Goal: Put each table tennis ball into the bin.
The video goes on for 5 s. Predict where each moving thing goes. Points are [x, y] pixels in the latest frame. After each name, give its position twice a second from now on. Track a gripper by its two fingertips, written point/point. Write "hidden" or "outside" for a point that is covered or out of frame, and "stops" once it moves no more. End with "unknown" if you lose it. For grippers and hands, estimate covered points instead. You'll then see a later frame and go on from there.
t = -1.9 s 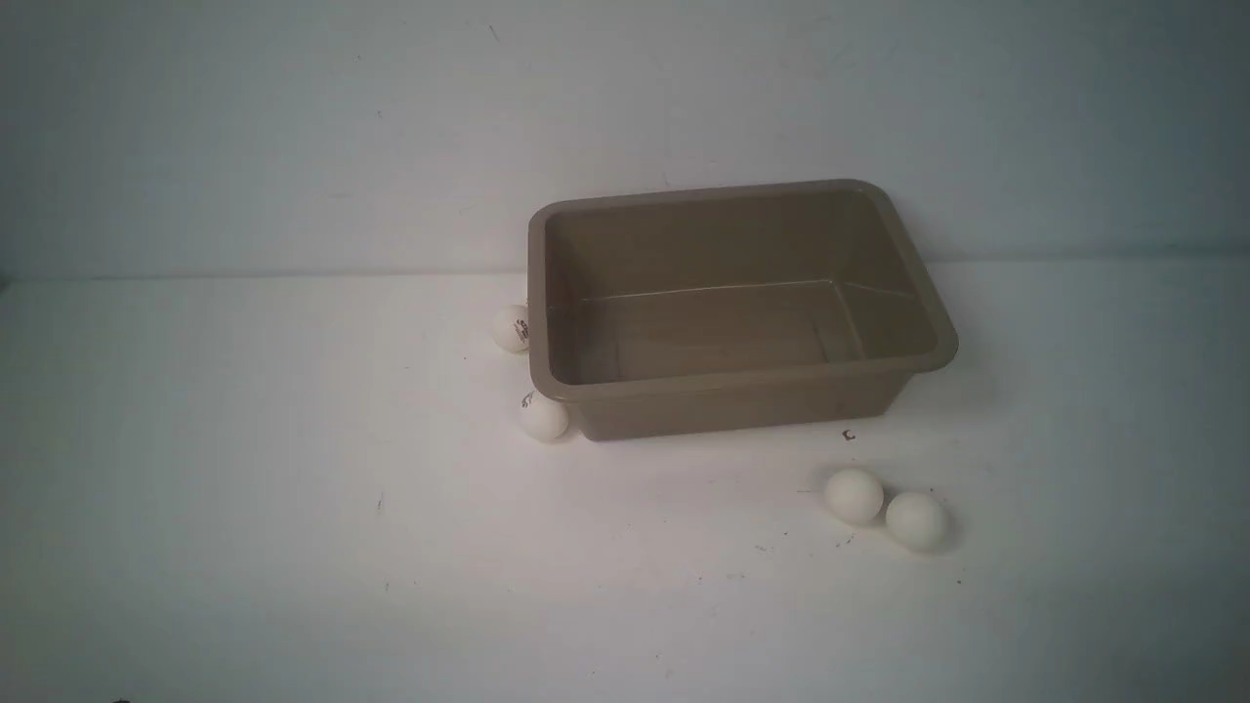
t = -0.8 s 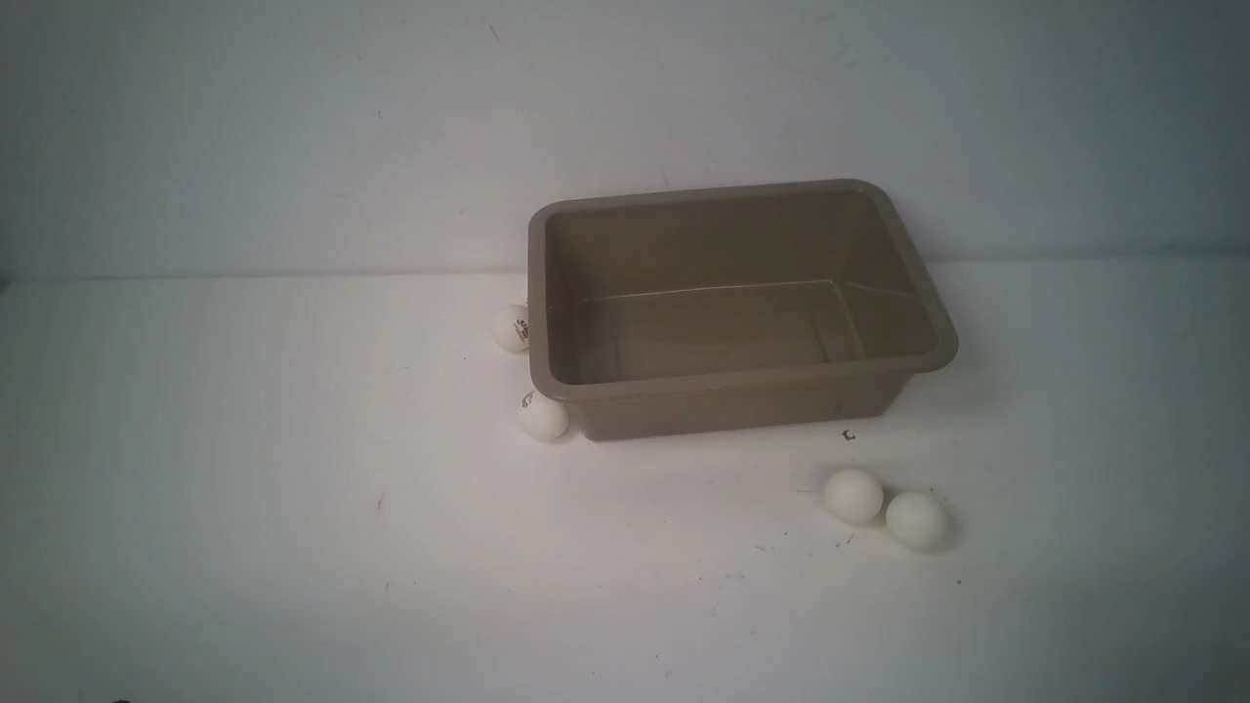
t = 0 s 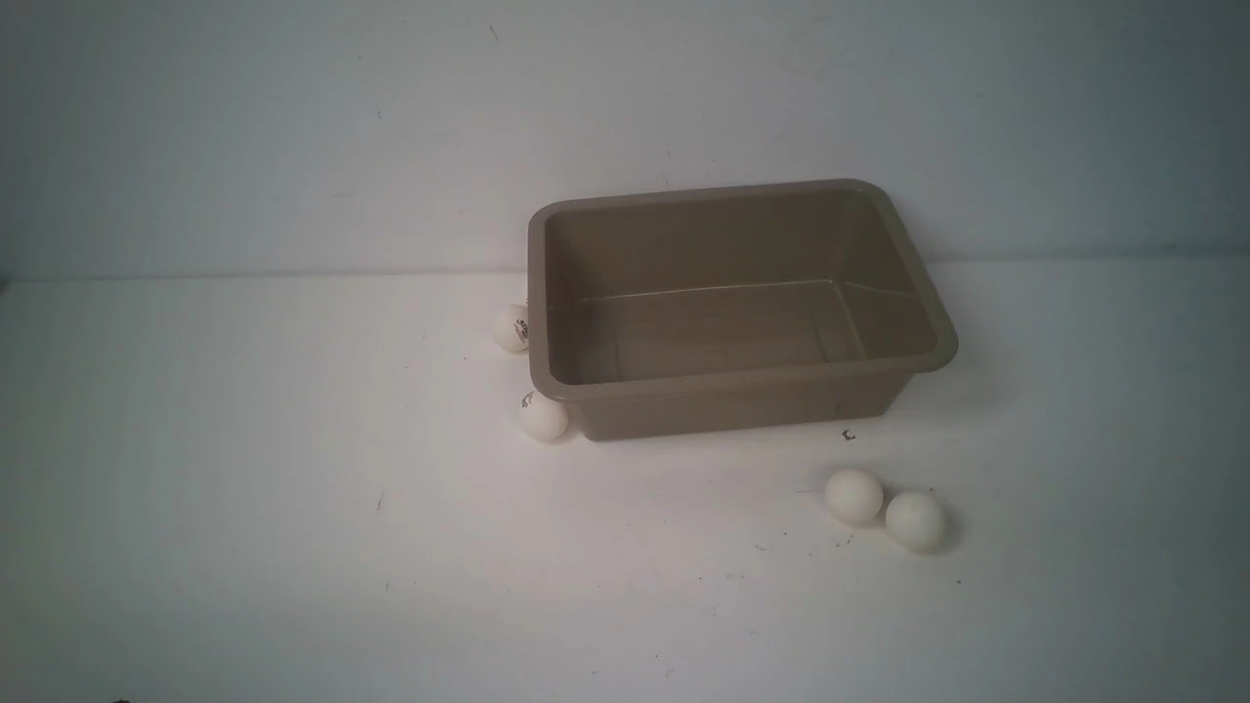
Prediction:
robot's left gripper: outside outside outside outside [72, 692]/[154, 674] [82, 666]/[163, 657] [108, 651]/[189, 694] [86, 589]/[196, 677] [112, 521]/[222, 594] [160, 463]/[265, 535] [235, 449]/[324, 511]
robot's right gripper: outside outside outside outside outside outside outside outside [1121, 543]/[1182, 477] [1037, 544]/[1088, 486] [965, 509]/[1016, 459]

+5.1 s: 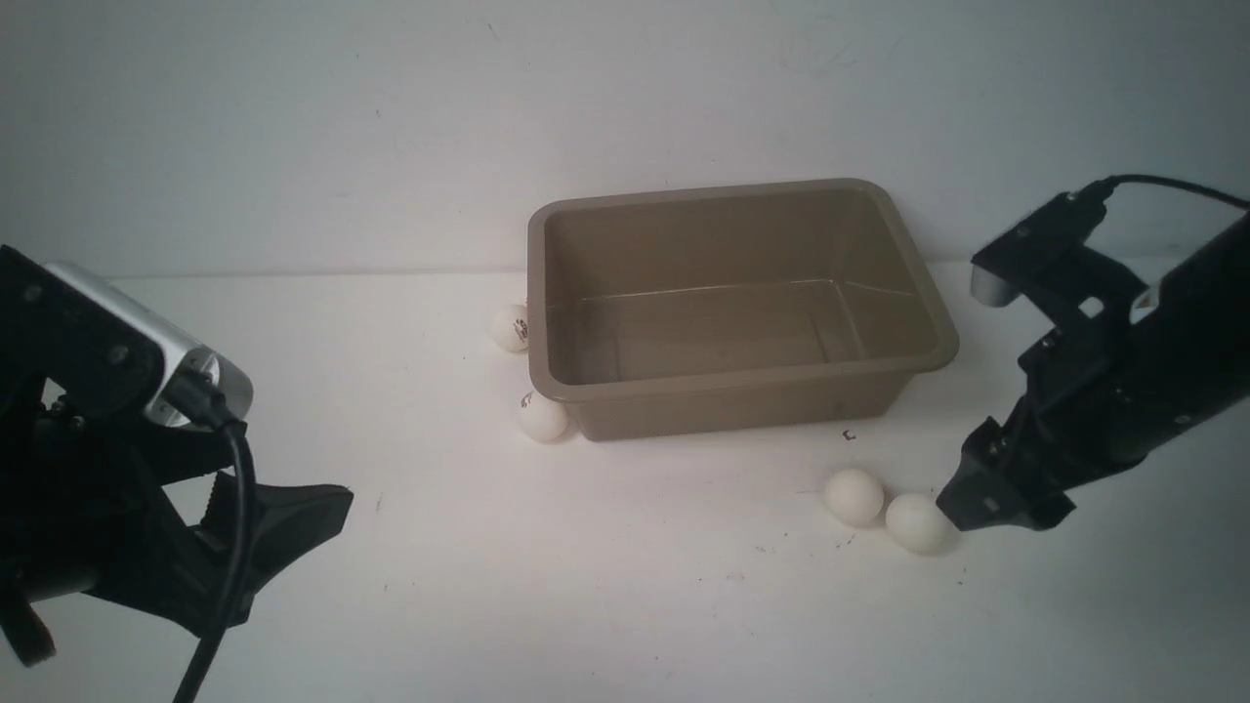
white table tennis ball: [916, 521] hidden hidden hidden [916, 521] hidden hidden hidden [818, 359] [762, 321] [714, 291]
robot's right gripper: [951, 509]/[1002, 462] [917, 479]/[963, 435] [905, 520]/[949, 479] [896, 537]/[939, 497] [889, 539]/[922, 511] [908, 525]/[939, 495] [906, 298]/[947, 265] [813, 247]/[846, 221] [809, 244]/[860, 208] [863, 148]/[929, 110] [880, 318]/[946, 289]

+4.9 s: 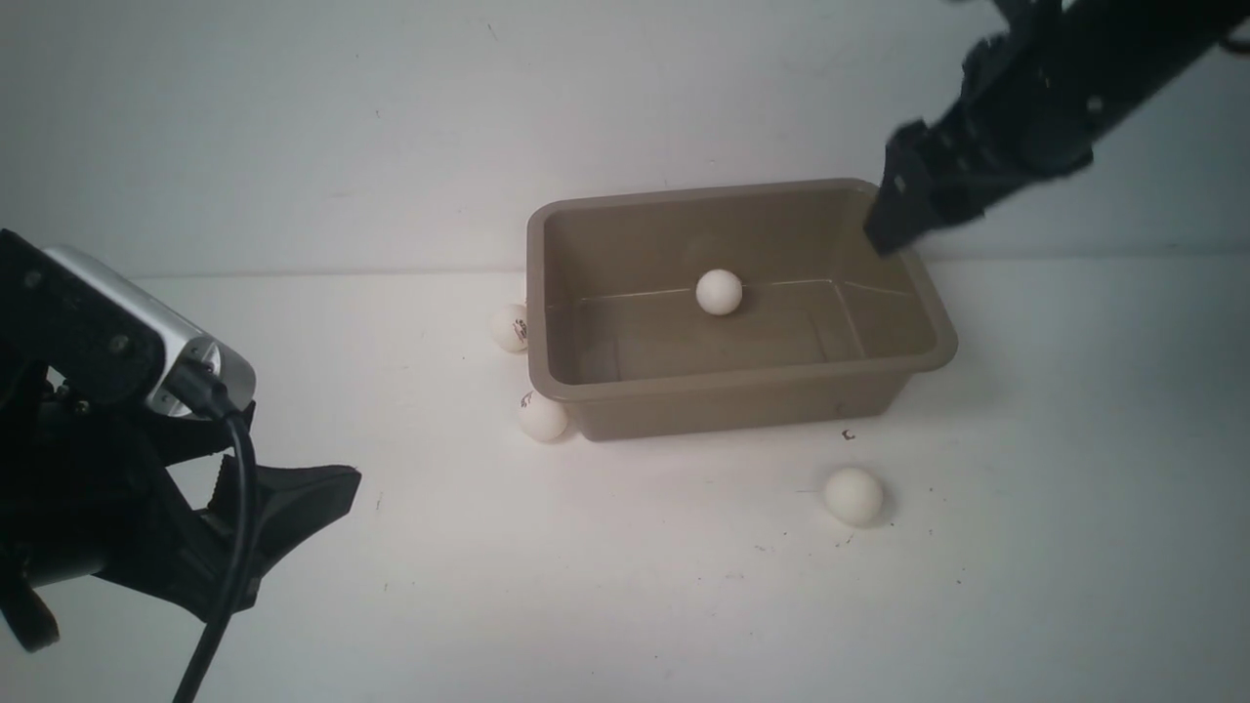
white table tennis ball: [719, 291] [697, 291] [676, 295] [656, 298] [651, 297] [659, 296] [670, 297] stops
white table tennis ball: [853, 496] [853, 496] [853, 496] hidden hidden hidden hidden hidden hidden [756, 340] [742, 319]
robot's left gripper: [256, 423]/[343, 485] [258, 424]/[345, 486] [265, 435]/[349, 498] [265, 435]/[349, 498] [265, 435]/[349, 498] [264, 434]/[349, 497] [264, 434]/[349, 497] [264, 434]/[349, 497] [264, 434]/[349, 497] [257, 422]/[344, 483] [243, 392]/[333, 449]
robot's right gripper: [877, 234]/[946, 204] [792, 493]/[847, 452] [834, 490]/[888, 442] [821, 515]/[873, 469] [843, 515]/[875, 483] [886, 354]/[927, 317] [795, 293]/[835, 260] [744, 235]/[783, 206] [751, 301]/[791, 271] [786, 122]/[843, 82] [976, 99]/[1055, 54]

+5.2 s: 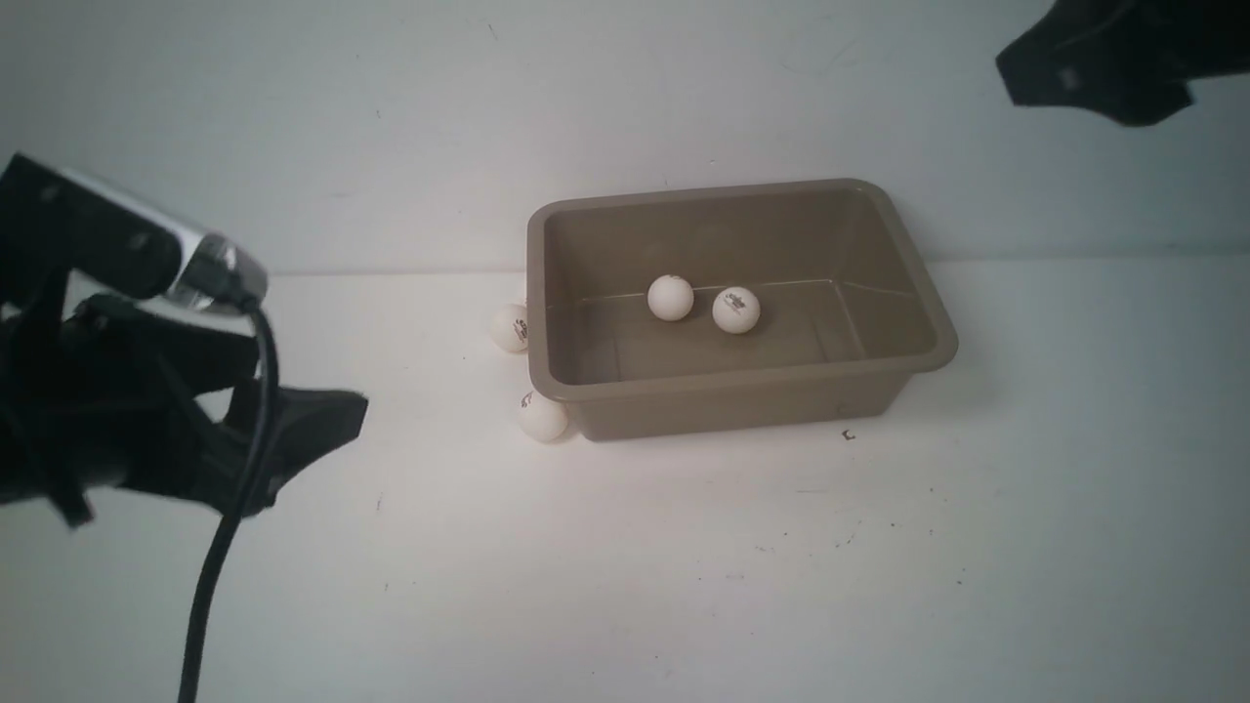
white table tennis ball: [670, 297] [670, 297] [670, 297] [670, 297] [670, 297] [670, 297] [670, 297] [671, 295] [683, 292] [715, 291] [744, 289]
white table tennis ball: [736, 311] [727, 315] [719, 322] [723, 327] [729, 322] [732, 322] [732, 322] [734, 321] [743, 319] [770, 317] [779, 313]
white table tennis ball: [543, 416] [543, 416] [543, 416] [543, 416] [543, 416] [543, 416] [543, 416] [546, 409] [547, 400] [541, 386] [537, 381]
robot's left gripper: [264, 360]/[351, 412] [361, 370]/[413, 436] [422, 364]/[467, 424] [460, 348]/[508, 399] [470, 387]/[510, 438] [505, 388]/[540, 447] [495, 378]/[532, 436] [501, 360]/[534, 422] [518, 319]/[555, 381] [521, 353]/[556, 413] [526, 364]/[546, 401]
robot's right gripper: [1026, 74]/[1111, 25] [1093, 127]/[1178, 70] [1075, 135]/[1157, 77] [1077, 138]/[1157, 80] [1078, 144]/[1157, 84] stops

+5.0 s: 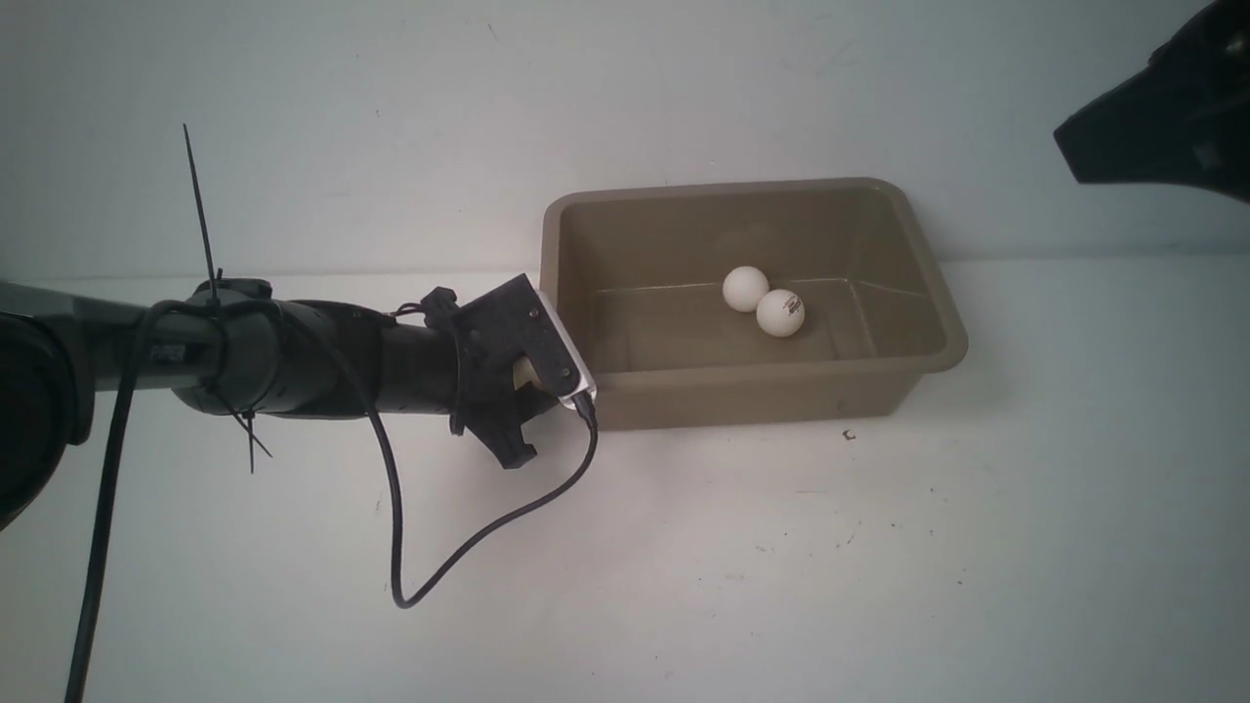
white table tennis ball: [746, 289] [766, 287] [780, 287] stops
white table tennis ball: [779, 312] [784, 319] [773, 320] [761, 318] [751, 315] stops
white table tennis ball: [537, 381] [503, 264] [585, 267] hidden hidden hidden hidden hidden hidden hidden hidden
robot's left gripper: [524, 362]/[544, 400] [490, 231]/[516, 273] [598, 228]/[619, 276] [623, 250]/[657, 304] [464, 128]/[518, 153] [421, 251]/[456, 280] [466, 274]/[491, 302] [477, 286]/[500, 309] [499, 316]/[521, 340] [495, 333]/[495, 333] [500, 260]/[507, 270]
robot's right gripper: [1080, 149]/[1159, 89] [1080, 149]/[1159, 89] [1080, 149]/[1159, 89] [1080, 149]/[1159, 89] [1080, 149]/[1159, 89] [1076, 150]/[1155, 90] [1057, 154]/[1134, 97] [1056, 155]/[1133, 98] stops

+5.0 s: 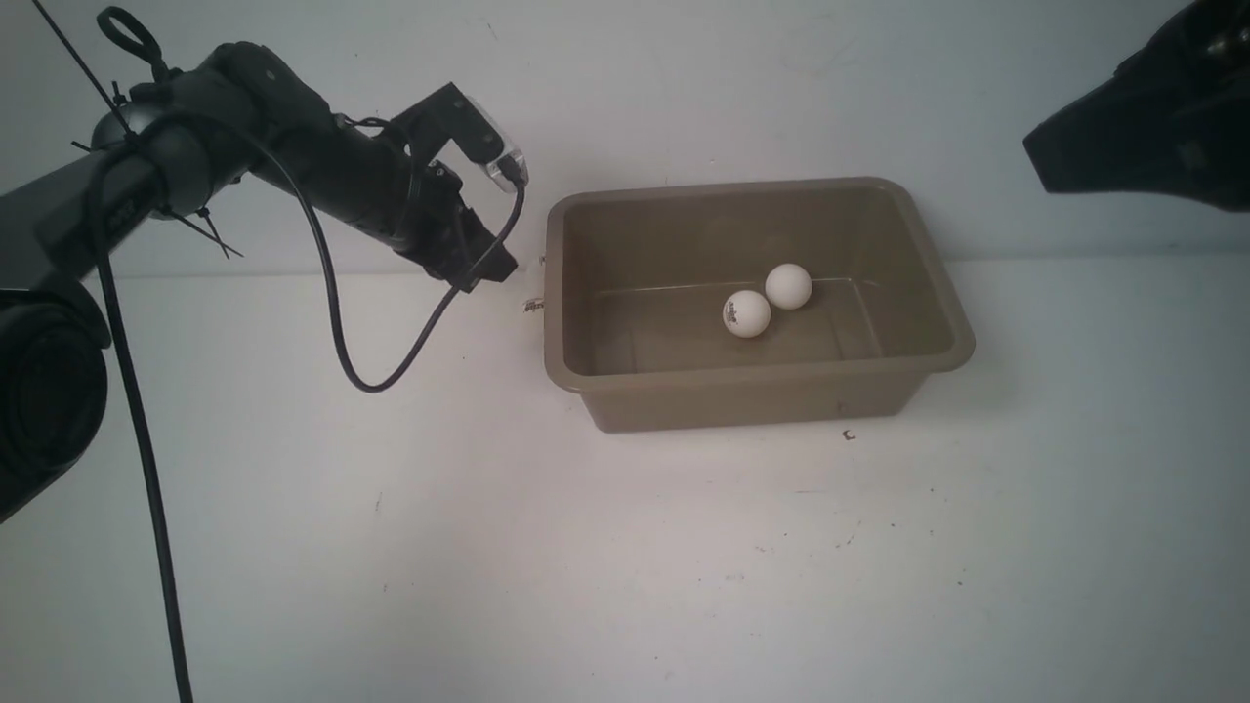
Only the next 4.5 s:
white table tennis ball: [543, 299] [543, 299] [545, 291] [551, 297] [553, 302] [562, 230] [627, 216] [636, 320] [634, 345] [631, 352]
robot's left gripper: [500, 260]/[507, 270] [515, 262]/[541, 303] [515, 288]/[538, 333] [541, 280]/[563, 326] [546, 315]/[562, 345] [529, 202]/[546, 236] [642, 203]/[657, 237] [638, 209]/[673, 259] [478, 210]/[509, 245] [486, 270]/[516, 302]

